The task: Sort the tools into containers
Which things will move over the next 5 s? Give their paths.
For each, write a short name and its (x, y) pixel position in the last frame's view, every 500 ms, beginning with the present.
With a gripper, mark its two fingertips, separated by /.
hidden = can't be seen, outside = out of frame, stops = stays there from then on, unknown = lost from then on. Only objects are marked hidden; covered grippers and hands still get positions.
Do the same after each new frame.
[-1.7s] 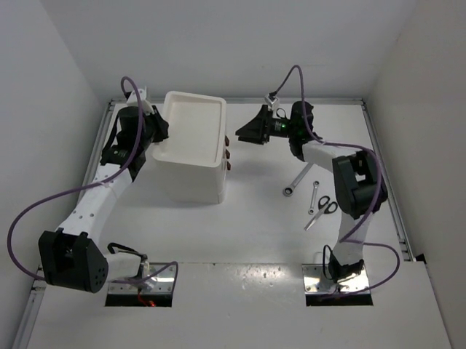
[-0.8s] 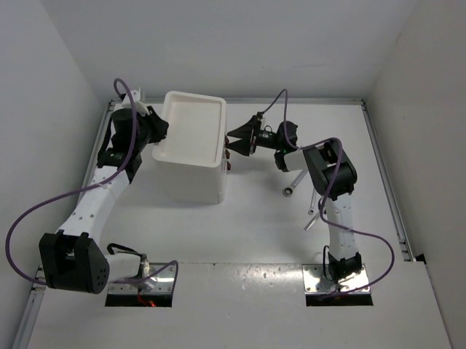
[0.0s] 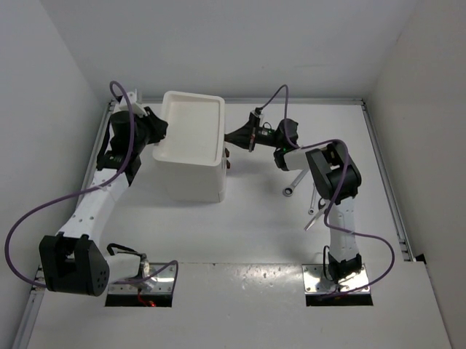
white drawer with brown handle: (197, 136) (215, 136) (227, 139) stops
robot's left gripper: (163, 128)/(167, 127) (153, 126)/(157, 125) (155, 127)/(159, 125) (142, 134)/(161, 126) (144, 131)/(168, 127) (129, 114)/(158, 113) (125, 119)/(155, 121) (138, 122)/(166, 128) (137, 127)/(164, 131) (134, 129)/(161, 132) (134, 130)/(159, 132)
robot's right gripper: (224, 139)/(224, 139) (241, 134)/(241, 134) (258, 140)/(258, 140) (273, 137)/(271, 143) (283, 123)/(291, 125) (310, 161)/(325, 166) (332, 185)/(344, 179) (340, 192)/(338, 179) (335, 207)/(330, 198) (333, 209)/(329, 200) (330, 208)/(325, 199)

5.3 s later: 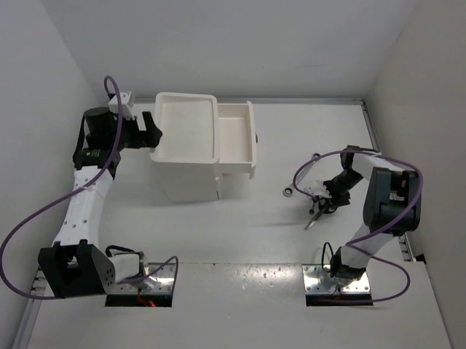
white drawer with brown handle: (229, 139) (227, 140) (226, 140) (226, 140) (226, 140) (226, 140) (226, 140) (226, 140) (226, 140) (225, 140) (208, 138)
black-handled scissors: (321, 212) (321, 212) (315, 207) (308, 201) (279, 148) (245, 95) (233, 124) (224, 146) (223, 150) (222, 150) hidden
robot's left gripper: (134, 131)/(159, 132) (133, 131)/(156, 131) (132, 131)/(155, 131) (149, 126)/(172, 130) (141, 126)/(166, 127) (151, 130)/(161, 130) stops
robot's right gripper: (331, 209)/(326, 200) (330, 212)/(325, 203) (327, 209)/(326, 207) (317, 201)/(316, 199) (295, 126)/(297, 124) (244, 96)/(246, 97) (233, 136)/(234, 137) (225, 127)/(231, 132) (286, 120)/(288, 121) (262, 151)/(265, 151) (236, 147)/(239, 146)

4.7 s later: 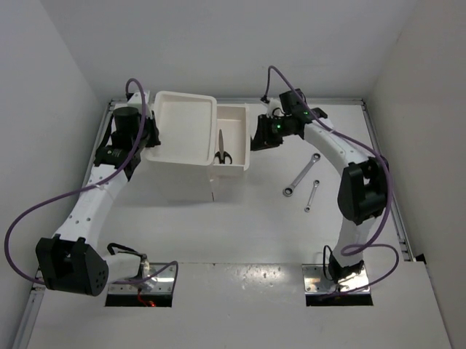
white drawer cabinet: (183, 146) (185, 146) (193, 147) (197, 147) stops
white drawer with brown handle: (224, 140) (195, 137) (199, 137) (203, 136) stops
robot's left gripper: (154, 130)/(158, 130) (155, 131)/(159, 131) (164, 131)/(168, 131) (170, 132)/(174, 132) (170, 129)/(188, 128) (160, 97)/(186, 99) (127, 99)/(159, 97) (123, 115)/(154, 111) (122, 116)/(152, 112) (121, 117)/(150, 112) (126, 124)/(155, 119)
robot's right gripper: (250, 149)/(253, 149) (224, 152)/(226, 152) (226, 149)/(229, 149) (232, 145)/(236, 145) (235, 140)/(248, 136) (269, 139)/(286, 133) (299, 167)/(315, 169) (295, 173)/(308, 179) (297, 171)/(308, 177) (305, 174)/(306, 175) (299, 174)/(300, 174)

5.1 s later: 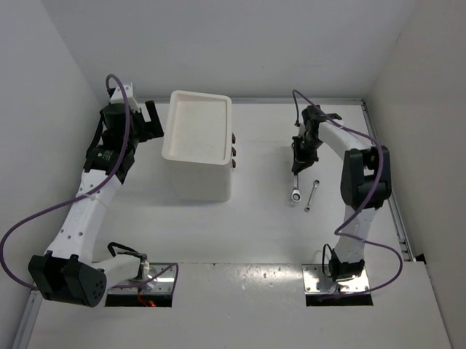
large silver wrench: (296, 172) (289, 138) (243, 95) (207, 113) (199, 122) (200, 125) (198, 129) stops
robot's left gripper: (128, 125)/(156, 121) (129, 127)/(157, 123) (132, 129)/(160, 125) (132, 131)/(159, 127) (131, 131)/(158, 127) (131, 131)/(158, 127) (132, 132)/(159, 128) (133, 131)/(160, 127) (120, 120)/(149, 116) (116, 123)/(145, 118) (118, 126)/(146, 120)
robot's right gripper: (296, 170)/(298, 170) (288, 136)/(289, 136) (234, 88)/(235, 87) (205, 113)/(206, 113) (198, 120)/(199, 119) (199, 122)/(200, 122) (193, 127)/(198, 127) (211, 112)/(220, 109) (296, 138)/(306, 138) (310, 194)/(315, 195) (309, 194)/(314, 195)

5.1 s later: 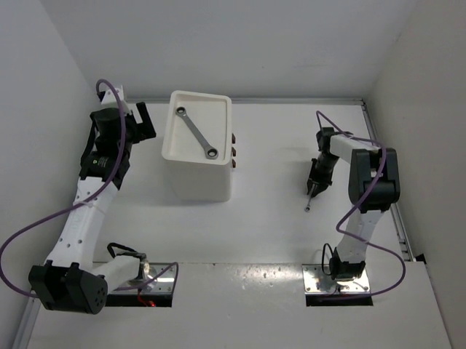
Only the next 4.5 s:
small silver wrench: (312, 196) (312, 196) (312, 196) (293, 127) (247, 115) (208, 115) (208, 119) stops
robot's left gripper: (118, 126)/(147, 120) (119, 126)/(148, 121) (120, 126)/(148, 121) (121, 126)/(150, 121) (123, 126)/(151, 121) (123, 127)/(151, 122) (124, 127)/(152, 123) (124, 128)/(152, 123) (125, 133)/(153, 133) (123, 156)/(150, 157)
robot's right gripper: (310, 194)/(314, 195) (312, 196)/(314, 197) (313, 196)/(313, 196) (295, 131)/(295, 131) (228, 93)/(228, 93) (203, 115)/(203, 115) (206, 118)/(206, 118) (198, 119)/(208, 114) (284, 97)/(303, 91) (319, 173)/(338, 171)

